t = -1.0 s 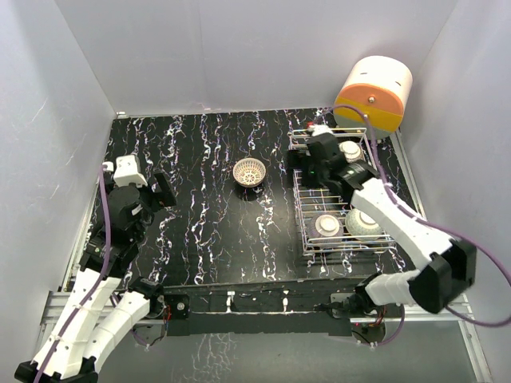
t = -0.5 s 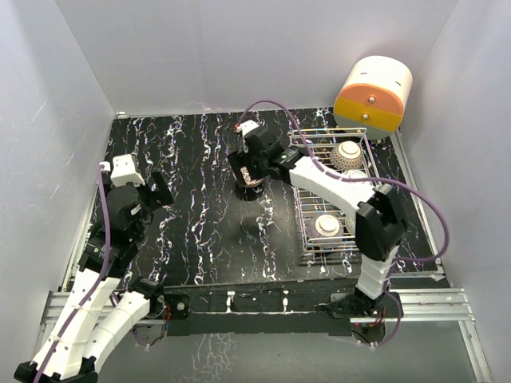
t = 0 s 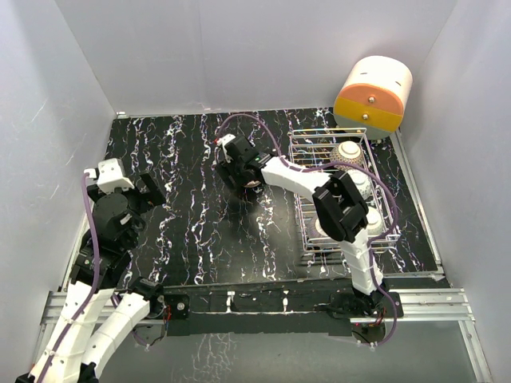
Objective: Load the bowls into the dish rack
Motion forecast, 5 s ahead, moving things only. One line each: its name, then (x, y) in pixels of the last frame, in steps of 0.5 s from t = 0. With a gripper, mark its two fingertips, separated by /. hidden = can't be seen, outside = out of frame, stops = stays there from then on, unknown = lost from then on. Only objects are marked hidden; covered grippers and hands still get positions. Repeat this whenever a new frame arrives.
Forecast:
white bowl with brown lattice pattern: (249, 172) hidden hidden hidden (300, 142) (305, 153) (311, 155) (308, 159) (310, 166) (311, 165) (309, 160)
right gripper: (234, 190)/(218, 167) (235, 189)/(221, 171) (239, 187)/(227, 173) (258, 172)/(253, 164) (285, 148)/(288, 145) (304, 145)/(309, 145) (311, 146)/(315, 146) (308, 148)/(312, 149) stops

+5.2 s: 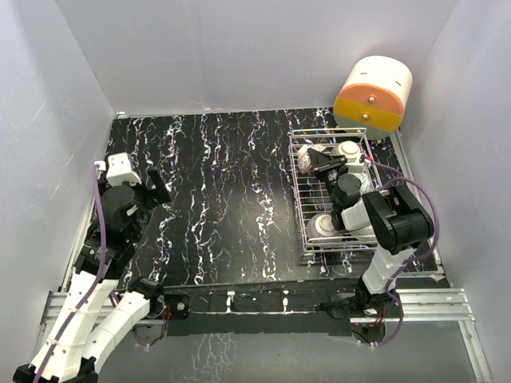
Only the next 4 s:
white bowl with brown lattice pattern: (308, 158) (306, 157) (307, 156) (309, 159) (311, 162) (313, 168) (314, 172) (316, 176) (316, 176)
right gripper: (307, 148)/(312, 150) (303, 149)/(307, 150) (303, 151)/(307, 152) (304, 157)/(308, 157) (306, 165)/(310, 164) (308, 175)/(313, 173) (312, 181)/(313, 174) (320, 183)/(311, 171) (321, 183)/(307, 171)

